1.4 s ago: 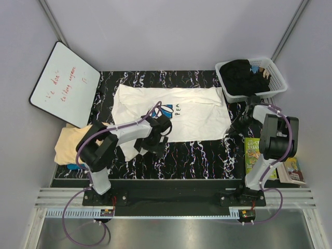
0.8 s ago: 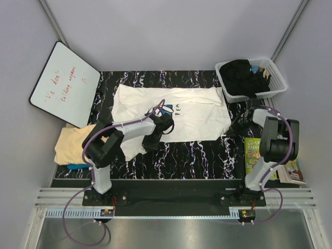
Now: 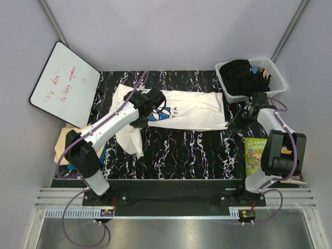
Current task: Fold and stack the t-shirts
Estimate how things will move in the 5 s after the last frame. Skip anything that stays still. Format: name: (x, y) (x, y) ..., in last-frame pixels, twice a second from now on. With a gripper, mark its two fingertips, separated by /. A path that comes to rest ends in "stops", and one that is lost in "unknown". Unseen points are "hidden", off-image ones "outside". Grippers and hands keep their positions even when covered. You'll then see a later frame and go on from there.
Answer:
white t-shirt with blue print: (164, 113) (165, 112) (166, 111) (166, 110) (165, 109) (166, 109) (168, 108) (168, 107) (168, 106) (168, 106) (169, 111)
robot's left gripper: (135, 126)/(135, 126) (135, 110)/(135, 110) (118, 107)/(135, 112) (139, 122)/(153, 126) (146, 137)/(146, 137) (126, 124)/(126, 124) (120, 100)/(120, 100) (116, 80)/(130, 84) (123, 91)/(127, 91) (144, 122)/(144, 122) (139, 120)/(139, 120)
robot's right gripper: (227, 127)/(227, 127) (225, 112)/(225, 112) (213, 100)/(220, 106) (212, 104)/(219, 111) (212, 105)/(218, 111) (211, 105)/(218, 111) (212, 105)/(218, 111) (212, 106)/(219, 113) (202, 93)/(203, 94) (201, 101)/(201, 101) (205, 114)/(205, 114)

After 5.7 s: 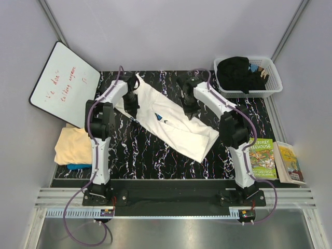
white t-shirt with blue print: (169, 118) (167, 120) (172, 121) (185, 122) (192, 127) (187, 131) (182, 128) (178, 126) (175, 128) (166, 133) (162, 134)
robot's left gripper: (136, 118)/(136, 118) (153, 120)/(153, 120) (152, 124)/(152, 124) (171, 129)/(171, 129) (167, 111)/(167, 111) (162, 112)/(162, 112) (154, 111)/(154, 111) (179, 151)/(179, 151) (172, 159)/(172, 159) (139, 160)/(139, 160) (145, 136)/(145, 136)
robot's right gripper: (190, 119)/(190, 119) (174, 104)/(174, 104) (175, 110)/(175, 110) (200, 110)/(200, 110) (200, 121)/(200, 121) (189, 132)/(189, 132) (191, 121)/(191, 121) (201, 106)/(201, 106) (201, 104)/(201, 104) (196, 107)/(196, 107) (174, 102)/(174, 102)

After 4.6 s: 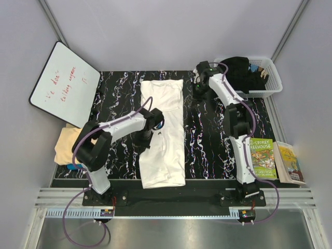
robot's left gripper: (139, 154)/(139, 154) (145, 137)/(145, 137) (148, 140)/(154, 142) (167, 156)/(176, 163) (163, 172)/(171, 179) (166, 176)/(166, 176) (165, 174)/(165, 174) (158, 181)/(164, 188) (139, 142)/(157, 148) (129, 157)/(146, 155) (135, 181)/(150, 174)
robot's right gripper: (190, 107)/(190, 107) (173, 104)/(173, 104) (184, 98)/(184, 98) (192, 92)/(192, 92) (197, 106)/(197, 106) (197, 109)/(197, 109) (196, 113)/(196, 113) (195, 113)/(195, 113) (188, 121)/(188, 121) (184, 139)/(190, 142) (190, 168)/(198, 176)

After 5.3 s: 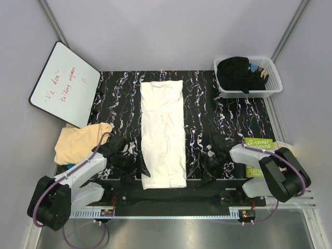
white t-shirt with blue print: (163, 135) (163, 135) (163, 135) (163, 134) (164, 131) (166, 121) (166, 116) (169, 110) stops
robot's left gripper: (137, 182)/(150, 175) (140, 181)/(150, 176) (142, 181)/(152, 176) (149, 178)/(149, 178) (151, 165)/(151, 165) (153, 143)/(153, 143) (145, 140)/(158, 133) (148, 131)/(161, 123) (150, 126)/(162, 120) (155, 123)/(169, 122) (157, 117)/(172, 121)
robot's right gripper: (188, 176)/(197, 184) (174, 171)/(183, 178) (179, 177)/(189, 182) (176, 181)/(177, 182) (184, 182)/(184, 182) (187, 144)/(187, 144) (177, 128)/(177, 128) (179, 107)/(181, 110) (171, 89)/(173, 101) (176, 88)/(185, 96) (187, 105)/(197, 109)

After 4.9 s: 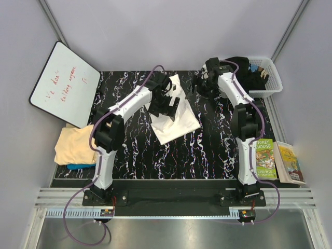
robot's left gripper: (159, 116)/(174, 120) (159, 122)/(166, 123) (164, 117)/(164, 117) (159, 111)/(159, 111) (158, 112)/(158, 112) (158, 112)/(158, 112) (157, 112)/(158, 112) (150, 111)/(165, 112) (138, 101)/(155, 103) (141, 115)/(157, 116) (142, 111)/(155, 111)
robot's right gripper: (186, 99)/(197, 104) (183, 114)/(192, 117) (175, 117)/(179, 118) (176, 116)/(178, 117) (178, 117)/(183, 118) (180, 120)/(185, 121) (182, 120)/(182, 120) (178, 109)/(178, 109) (169, 101)/(173, 102) (172, 100)/(178, 102) (187, 104)/(193, 107)

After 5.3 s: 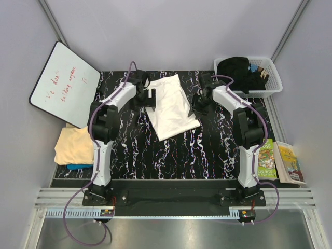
white t-shirt with blue print: (170, 108) (170, 108) (168, 107) (171, 117) (171, 122) (169, 114) (165, 104) (164, 104) (174, 123) (178, 131) (177, 129)
robot's left gripper: (139, 111)/(154, 110) (153, 132)/(166, 128) (166, 136)/(166, 136) (159, 149)/(159, 149) (161, 137)/(161, 137) (156, 121)/(156, 121) (152, 105)/(152, 105) (152, 109)/(152, 109) (161, 129)/(161, 129) (162, 129)/(162, 129) (157, 118)/(159, 117)
robot's right gripper: (189, 116)/(196, 118) (193, 122)/(201, 123) (196, 127)/(196, 127) (195, 143)/(195, 143) (193, 128)/(193, 128) (185, 110)/(185, 110) (178, 93)/(178, 93) (181, 99)/(181, 99) (196, 112)/(196, 112) (193, 115)/(193, 115) (187, 108)/(187, 108)

